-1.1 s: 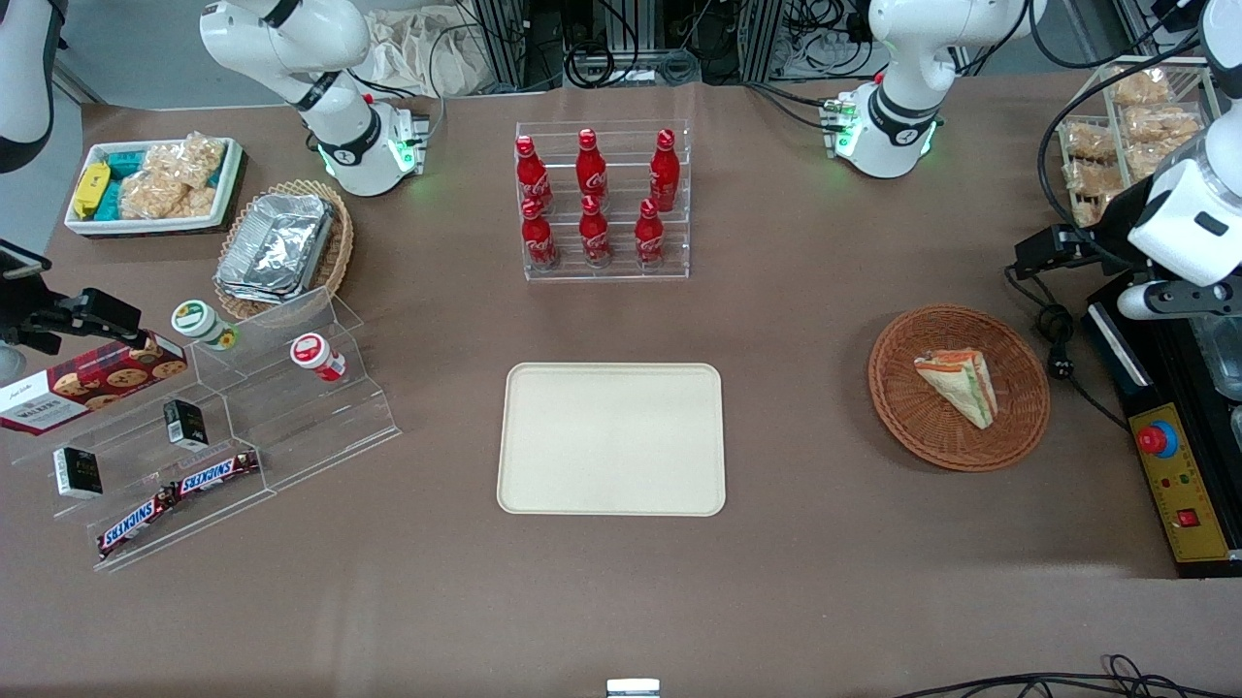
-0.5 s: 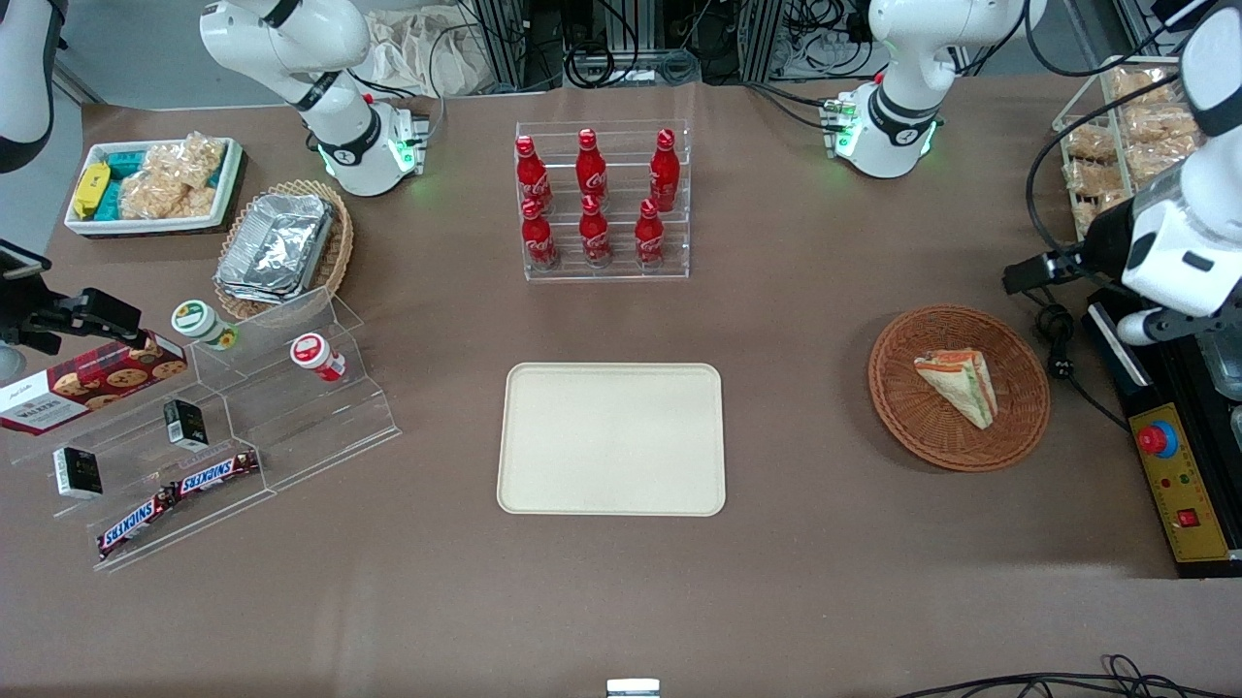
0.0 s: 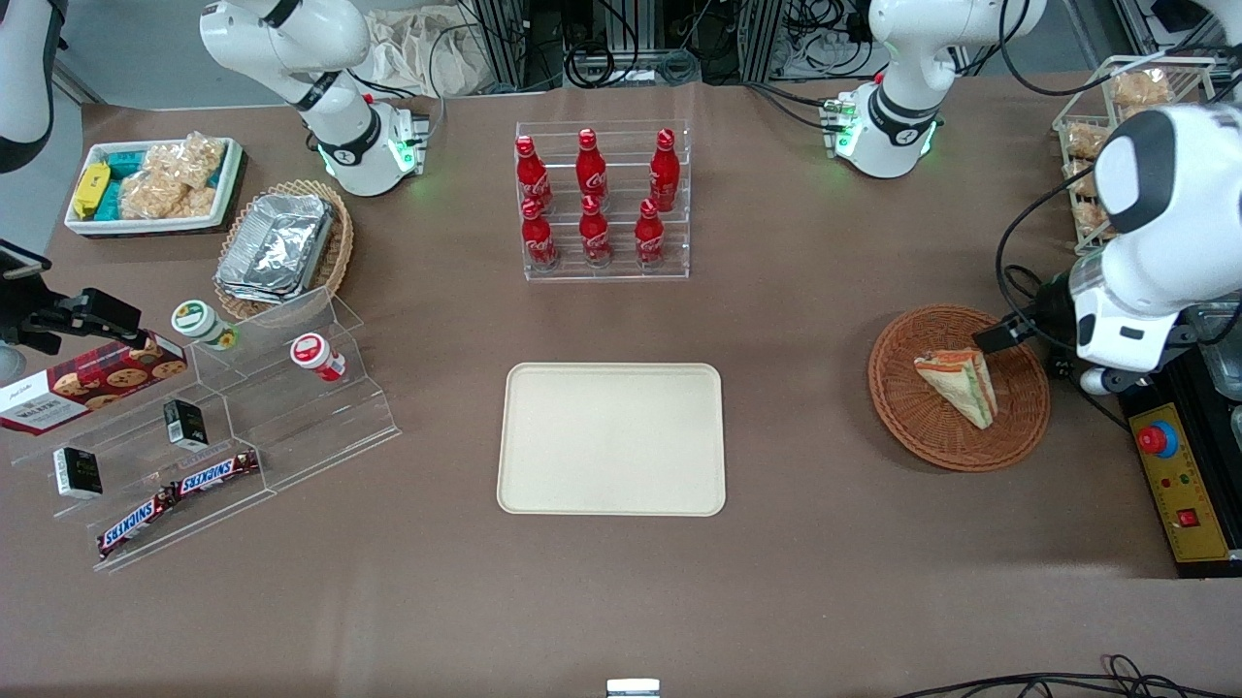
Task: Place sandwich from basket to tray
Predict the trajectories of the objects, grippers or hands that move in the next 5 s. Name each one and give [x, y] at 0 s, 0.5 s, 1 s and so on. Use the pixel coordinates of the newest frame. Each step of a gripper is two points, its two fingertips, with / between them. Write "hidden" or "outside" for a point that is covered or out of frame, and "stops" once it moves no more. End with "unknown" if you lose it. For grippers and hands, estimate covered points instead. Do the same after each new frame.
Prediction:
wrapped triangular sandwich: [961, 384] [961, 384] [961, 384] [961, 384] [895, 379] [824, 373] [743, 401] [702, 433] stops
right gripper: [1063, 376]/[1077, 357] [1031, 384]/[1047, 364] [999, 391]/[1017, 372] [967, 399]/[986, 379] [895, 394]/[918, 381] [819, 388]/[848, 382] [732, 414]/[763, 412] [686, 444]/[721, 444] [730, 431]/[770, 433] [831, 402]/[866, 405] [987, 327]/[1016, 324]

